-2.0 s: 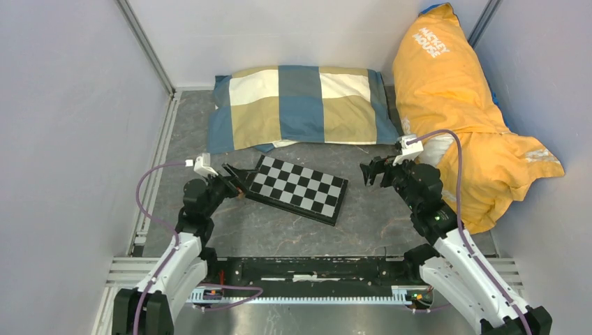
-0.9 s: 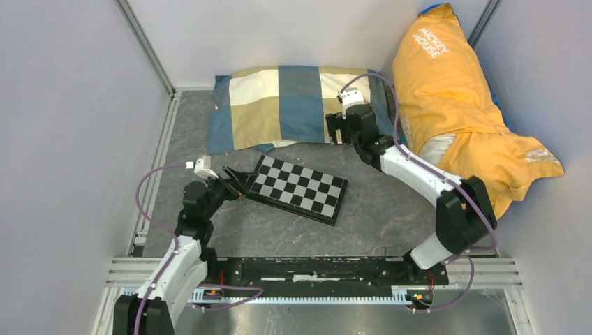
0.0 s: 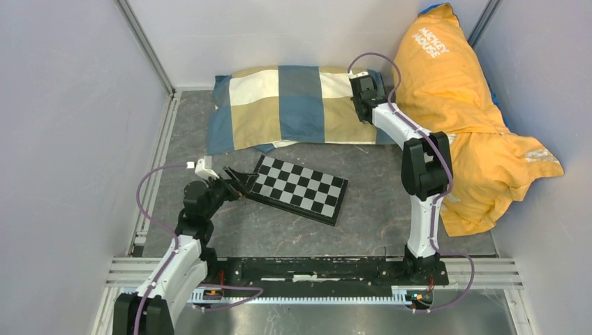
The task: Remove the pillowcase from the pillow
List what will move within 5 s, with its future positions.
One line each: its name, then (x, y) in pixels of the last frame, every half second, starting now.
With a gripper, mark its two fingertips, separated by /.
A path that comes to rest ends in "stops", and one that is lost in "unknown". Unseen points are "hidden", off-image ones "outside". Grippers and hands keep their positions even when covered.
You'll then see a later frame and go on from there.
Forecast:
blue, tan and white checked pillowcase: (300, 107) (278, 112) (295, 137) (299, 147) (303, 144) (303, 144) (301, 123) (298, 140) (300, 145) (301, 150) (302, 154)
cream white pillow: (300, 106) (281, 112) (296, 138) (298, 148) (302, 145) (302, 145) (310, 126) (315, 147) (316, 149) (317, 152) (318, 157)
robot's left gripper: (242, 179)/(257, 174) (242, 179)/(257, 175) (240, 177)/(255, 173) (234, 179)/(249, 170) (228, 176)/(244, 169) (229, 179)/(246, 171) (234, 177)/(250, 172) (243, 176)/(256, 174) (236, 161)/(253, 157) (216, 155)/(230, 139) (217, 173)/(219, 149)
robot's right gripper: (370, 115)/(373, 115) (351, 96)/(351, 96) (355, 120)/(355, 120) (324, 164)/(343, 141) (289, 191)/(297, 173) (295, 172)/(295, 172) (298, 121)/(298, 121) (300, 104)/(300, 104) (303, 117)/(303, 117) (306, 116)/(306, 116) (309, 127)/(309, 127)

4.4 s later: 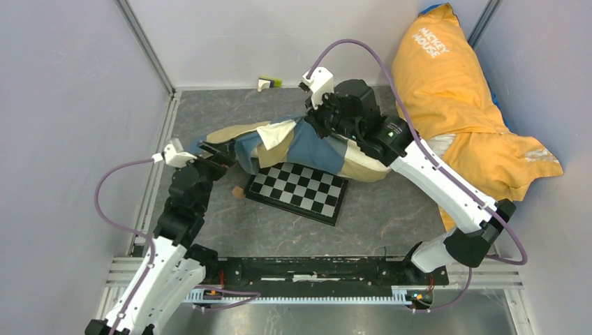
blue, tan and white checked pillowcase: (301, 149) (302, 153) (303, 157) (310, 165) (316, 174) (320, 176) (321, 177) (329, 179) (330, 180) (327, 178) (319, 172)
cream white pillow: (316, 151) (318, 157) (319, 162) (320, 170) (319, 177) (321, 179) (321, 180) (329, 181) (330, 181) (329, 180) (324, 178)
robot's left gripper: (216, 154)/(232, 140) (216, 172)/(219, 148) (222, 164)/(222, 164) (225, 93)/(225, 93) (254, 96)/(254, 96) (249, 111)/(249, 111) (221, 130)/(233, 113) (206, 159)/(209, 134) (231, 187)/(227, 163) (240, 159)/(240, 159) (215, 102)/(215, 102)
robot's right gripper: (306, 116)/(306, 116) (308, 127)/(308, 127) (308, 132)/(308, 132) (307, 169)/(321, 147) (281, 177)/(293, 149) (249, 147)/(264, 120) (268, 134)/(268, 134) (285, 142)/(285, 142) (284, 143)/(284, 143) (283, 147)/(283, 147) (286, 172)/(301, 147)

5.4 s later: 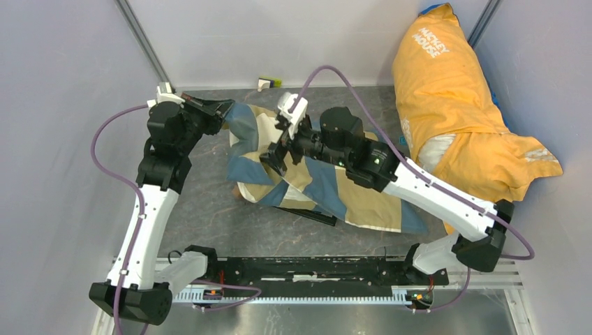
blue, tan and white checked pillowcase: (322, 172) (322, 175) (326, 173) (341, 171) (347, 167) (350, 165) (351, 165) (355, 178) (357, 186) stops
cream white pillow: (322, 179) (320, 180) (323, 180) (338, 177) (344, 174) (347, 173) (347, 173) (345, 185) (344, 192) (344, 189) (340, 189)
robot's left gripper: (233, 101)/(233, 101) (235, 111)/(235, 111) (228, 124)/(235, 108) (222, 151)/(235, 133) (256, 158)/(269, 153) (272, 145)/(283, 150) (276, 147)/(276, 147) (272, 127)/(272, 127) (282, 128)/(282, 128) (285, 133)/(285, 133) (261, 150)/(275, 149)
robot's right gripper: (258, 156)/(274, 128) (236, 153)/(251, 128) (253, 130)/(253, 130) (314, 133)/(314, 133) (301, 103)/(301, 103) (302, 100)/(302, 100) (303, 101)/(303, 101) (306, 137)/(306, 137) (288, 177)/(297, 155) (278, 162)/(284, 155) (298, 145)/(298, 145)

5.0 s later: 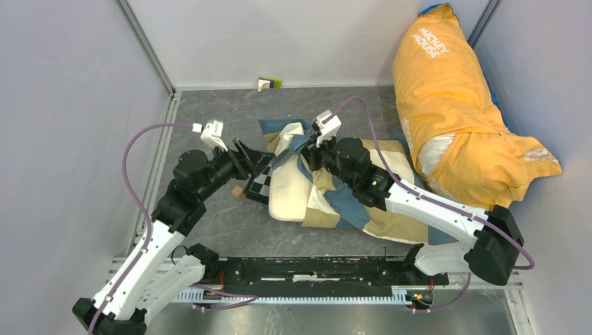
blue, tan and white checked pillowcase: (357, 186) (357, 186) (354, 181) (348, 171) (348, 176) (344, 177) (351, 179) (360, 185) (360, 185) (357, 184) (350, 179)
cream white pillow: (339, 189) (339, 189) (339, 187) (335, 179) (331, 180) (323, 181) (324, 183) (335, 191) (334, 191) (332, 190) (329, 184)
robot's left gripper: (260, 155)/(274, 154) (263, 188)/(281, 183) (287, 181)/(287, 181) (285, 181)/(285, 181) (277, 181)/(277, 181) (265, 174)/(265, 174) (263, 178)/(264, 178) (262, 185)/(282, 182) (274, 173)/(291, 169) (283, 166)/(283, 166) (281, 167)/(281, 167)
robot's right gripper: (299, 145)/(299, 145) (295, 149)/(295, 149) (285, 139)/(285, 139) (282, 126)/(282, 126) (311, 126)/(311, 126) (330, 117)/(331, 117) (337, 122)/(337, 122) (304, 128)/(304, 128) (299, 132)/(299, 132) (290, 132)/(311, 119) (333, 109)/(362, 97)

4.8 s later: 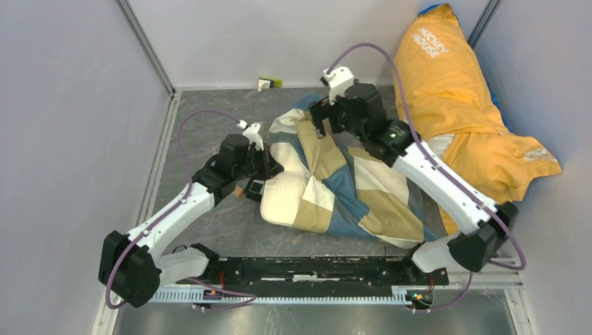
blue, tan and white checked pillowcase: (350, 179) (352, 180) (352, 181) (337, 186) (326, 187) (325, 185) (325, 183) (317, 173) (320, 170) (312, 169) (311, 169)
cream white pillow: (330, 186) (327, 181) (324, 178) (304, 165) (287, 157) (281, 156) (280, 157) (276, 152) (269, 159) (267, 171) (268, 172)
robot's left gripper: (282, 168)/(282, 168) (280, 160)/(280, 160) (280, 155)/(280, 155) (264, 148)/(264, 148) (234, 126)/(234, 126) (237, 130)/(237, 130) (237, 128)/(237, 128) (230, 122)/(230, 122) (214, 130)/(214, 130) (202, 143)/(216, 125) (194, 179)/(207, 157)
robot's right gripper: (314, 118)/(341, 104) (324, 108)/(351, 90) (300, 116)/(320, 101) (332, 136)/(332, 136) (356, 128)/(356, 128) (325, 145)/(348, 130) (303, 204)/(312, 187) (328, 197)/(328, 197) (361, 185)/(361, 185) (330, 196)/(330, 196) (326, 194)/(326, 194)

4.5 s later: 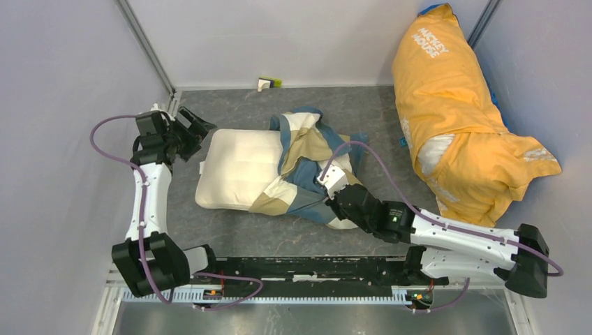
blue, tan and white checked pillowcase: (311, 169) (311, 169) (311, 169) (311, 169) (309, 168) (294, 164) (280, 154) (268, 141) (267, 141) (270, 140) (291, 142)
cream white pillow: (267, 172) (268, 172) (269, 172) (269, 172) (271, 167) (252, 157) (235, 146) (221, 135) (221, 135) (221, 136) (233, 144)
robot's left gripper: (201, 145)/(215, 127) (194, 183)/(207, 161) (209, 209)/(218, 185) (228, 204)/(229, 181) (228, 177)/(228, 177) (208, 136)/(208, 136) (171, 132)/(171, 132) (174, 130)/(174, 130) (174, 130)/(174, 130) (174, 130)/(174, 130) (171, 138)/(171, 138)
robot's right gripper: (330, 196)/(330, 196) (326, 194)/(326, 194) (326, 194)/(326, 194) (319, 197)/(319, 197) (320, 192)/(320, 192) (351, 181)/(351, 181) (363, 174)/(385, 166) (320, 199)/(337, 177) (318, 184)/(335, 164) (331, 169)/(331, 169) (380, 135)/(380, 135)

